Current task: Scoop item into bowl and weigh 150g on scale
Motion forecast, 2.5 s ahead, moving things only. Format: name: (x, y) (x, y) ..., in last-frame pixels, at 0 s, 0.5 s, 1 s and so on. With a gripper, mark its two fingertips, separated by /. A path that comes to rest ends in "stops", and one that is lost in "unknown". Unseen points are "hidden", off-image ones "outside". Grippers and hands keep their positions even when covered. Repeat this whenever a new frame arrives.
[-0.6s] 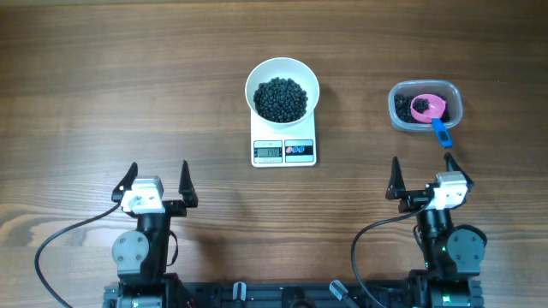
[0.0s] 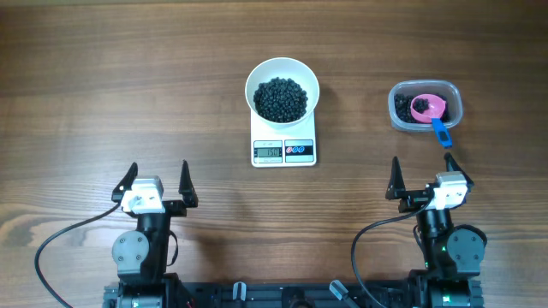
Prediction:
robot's left gripper: (135, 165)/(183, 163) (138, 165)/(185, 163) (146, 164)/(193, 164) stops

